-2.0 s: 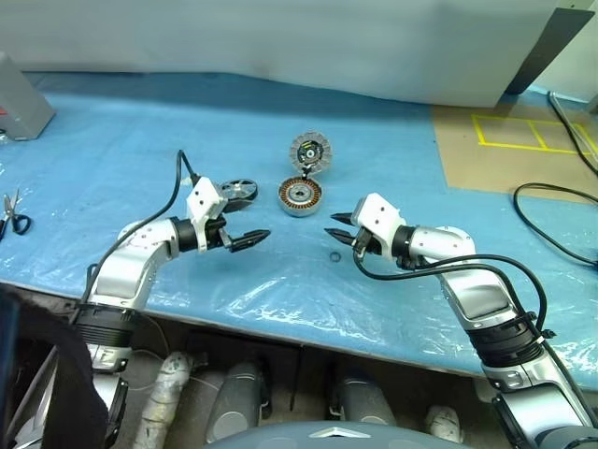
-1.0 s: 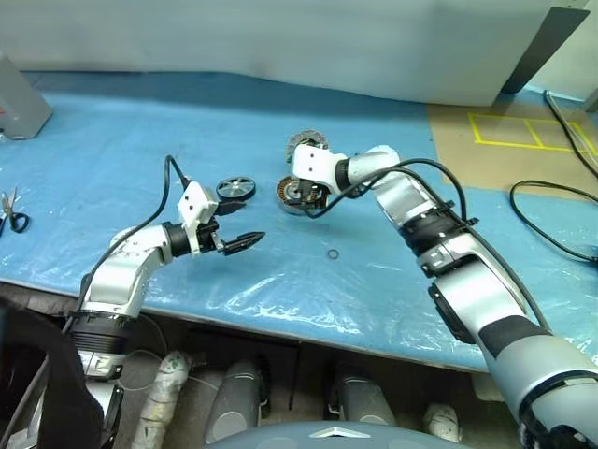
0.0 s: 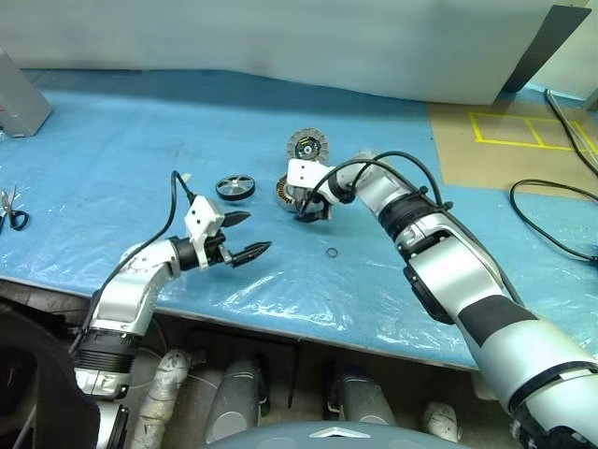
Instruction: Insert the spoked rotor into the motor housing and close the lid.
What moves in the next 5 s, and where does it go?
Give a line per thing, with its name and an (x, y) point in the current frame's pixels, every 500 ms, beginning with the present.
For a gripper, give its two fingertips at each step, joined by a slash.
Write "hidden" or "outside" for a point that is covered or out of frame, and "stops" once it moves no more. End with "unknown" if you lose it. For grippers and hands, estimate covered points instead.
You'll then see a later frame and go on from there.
motor housing with copper coils: (297, 194) (296, 195) (295, 228) (294, 240) (296, 244) stops
round grey motor lid: (307, 150) (302, 150) (296, 177) (289, 191) (290, 194) stops
small dark ring: (332, 253) (332, 253) hidden hidden hidden (335, 255) (335, 255) (335, 256) (328, 252) (298, 232) (295, 237)
left gripper: (251, 214)/(272, 243) (252, 217)/(273, 245) (254, 221)/(273, 250) (257, 225)/(274, 254) (261, 225)/(278, 254) (261, 227)/(278, 258) (261, 227)/(277, 259) (260, 229)/(276, 260) (261, 230)/(276, 262) stops
right gripper: (298, 192)/(296, 217) (297, 196)/(296, 215) (301, 229)/(301, 248) (301, 238)/(302, 260) (306, 225)/(310, 259) (334, 229)/(325, 256) (343, 238)/(329, 262) (337, 248)/(327, 267) (327, 248)/(323, 258) (298, 226)/(296, 238) (295, 232)/(293, 242)

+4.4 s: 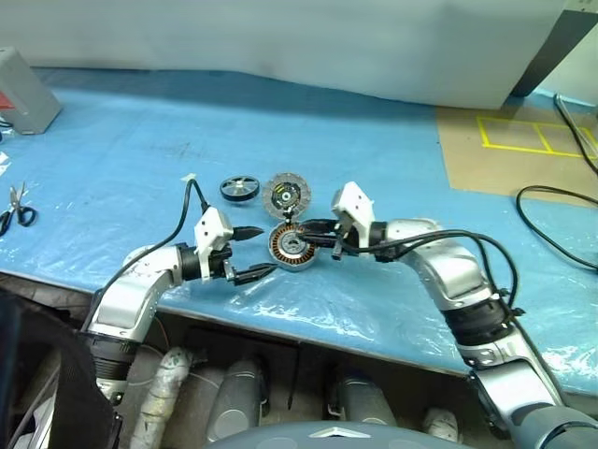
small dark ring: (299, 231) (296, 236) (293, 241) (292, 242) (294, 242) (294, 242) (293, 242) (292, 242) hidden hidden hidden
right gripper: (299, 225)/(296, 237) (296, 231)/(293, 241) (293, 236)/(290, 246) (291, 237)/(289, 246) (293, 233)/(289, 248) (292, 233)/(289, 248) (289, 237)/(287, 246) (286, 240)/(286, 244) (281, 239)/(281, 243) stops

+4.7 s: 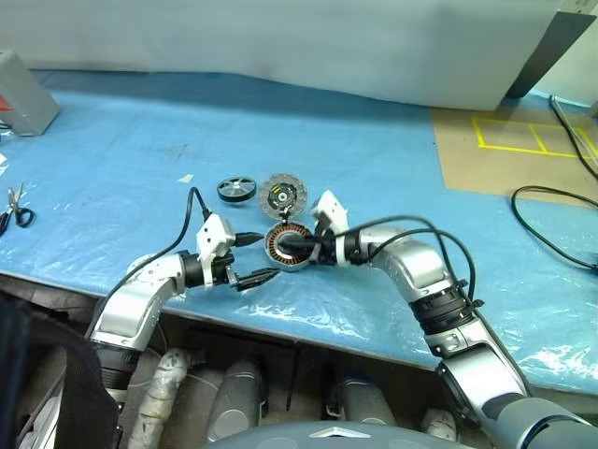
left gripper: (264, 236)/(281, 269) (265, 235)/(282, 268) (266, 234)/(283, 267) (257, 225)/(273, 257) (251, 224)/(268, 254) (252, 226)/(270, 257) (254, 224)/(271, 255) (257, 225)/(273, 256) (259, 225)/(276, 256) (257, 227)/(274, 258) (233, 226)/(249, 258)
right gripper: (278, 242)/(278, 246) (278, 235)/(278, 238) (278, 227)/(278, 231) (279, 229)/(279, 232) (271, 238)/(272, 242) (276, 222)/(276, 226) (276, 225)/(276, 229) (278, 236)/(278, 240) (280, 229)/(280, 233) (276, 227)/(276, 231) (286, 238)/(286, 241)

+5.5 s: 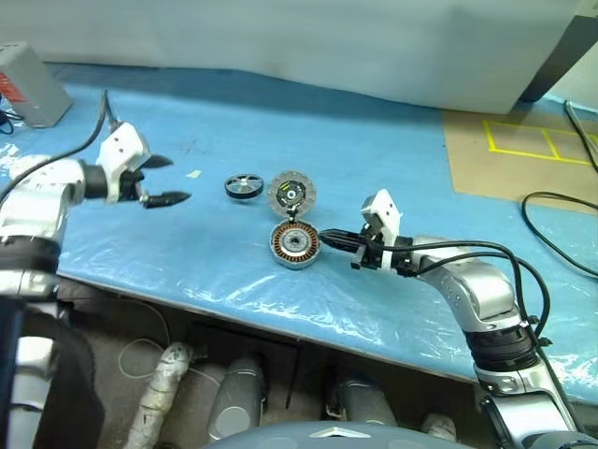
spoked rotor: (244, 186) (239, 186) (243, 186) (240, 190) (242, 192) (247, 194) (252, 196) (287, 221) (285, 233) (289, 234) (287, 238)
left gripper: (174, 163)/(192, 195) (234, 170)/(247, 199) (234, 180)/(244, 188) (230, 188)/(244, 200) (233, 189)/(244, 205) (243, 187)/(246, 210) (253, 185)/(249, 214) (289, 208)/(279, 235) (290, 220)/(275, 244) (292, 221)/(278, 244) (279, 223)/(264, 251)
right gripper: (319, 233)/(319, 237) (325, 235)/(325, 239) (333, 239)/(333, 241) (336, 241)/(336, 245) (336, 241)/(336, 244) (333, 238)/(333, 241) (331, 235)/(331, 239) (341, 243)/(341, 247) (340, 244)/(340, 247) (339, 249)/(339, 252) (338, 250)/(338, 252)

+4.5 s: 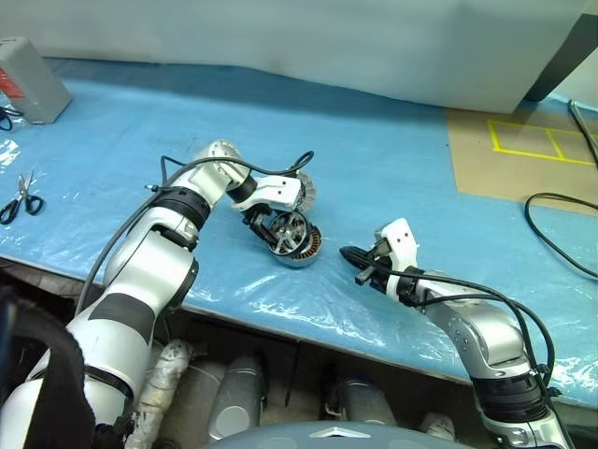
spoked rotor: (289, 234) (287, 238) (284, 242) (285, 243) (284, 243) (286, 241) (286, 238) (287, 234) (268, 224) (270, 223) (274, 222)
left gripper: (292, 221)/(278, 244) (279, 223)/(264, 251) (265, 224)/(250, 258) (271, 225)/(262, 265) (274, 227)/(274, 268) (278, 230)/(279, 269) (278, 231)/(281, 264) (278, 231)/(282, 256) (278, 238)/(279, 247) (279, 238)/(281, 246) (274, 243)/(274, 251)

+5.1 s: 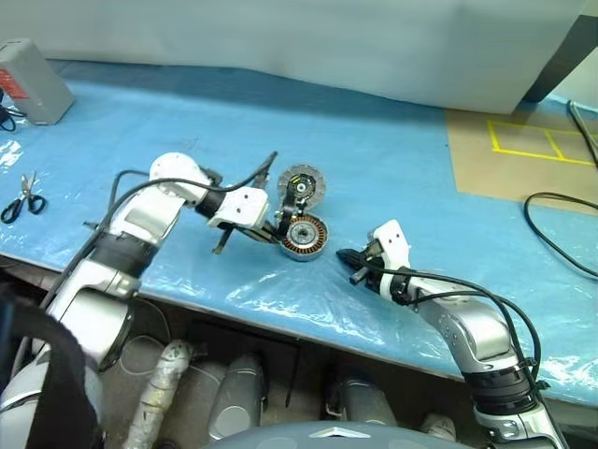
motor housing with copper coils: (304, 237) (304, 237) (305, 237) (308, 234) (308, 234) (306, 233) (310, 235) (321, 244) (322, 252) (327, 259) (338, 261)
round grey motor lid: (302, 187) (304, 187) (306, 187) (310, 184) (313, 184) (322, 185) (327, 188) (343, 197) (343, 206) (333, 207) (329, 207)
small dark ring: (304, 233) hidden hidden hidden (309, 230) (306, 228) (310, 230) (322, 240) (321, 247) (327, 253) (339, 257)
spoked rotor: (286, 212) (290, 216) (294, 220) (298, 220) (295, 222) (298, 215) (300, 217) (312, 223) (318, 226) (325, 218) (322, 229)
left gripper: (280, 235)/(278, 242) (287, 236)/(283, 243) (294, 237)/(289, 245) (298, 225)/(281, 241) (289, 206)/(279, 225) (293, 203)/(292, 221) (296, 210)/(293, 225) (302, 220)/(298, 225) (306, 222)/(302, 229) (312, 213)/(309, 222) (312, 222)/(308, 231)
right gripper: (335, 251)/(335, 254) (335, 251)/(335, 254) (335, 251)/(335, 254) (335, 252)/(335, 255) (334, 252)/(334, 254) (334, 252)/(334, 255) (337, 254)/(337, 257) (339, 255)/(339, 258) (337, 254)/(337, 257) (350, 257)/(350, 260) (400, 268)/(400, 271)

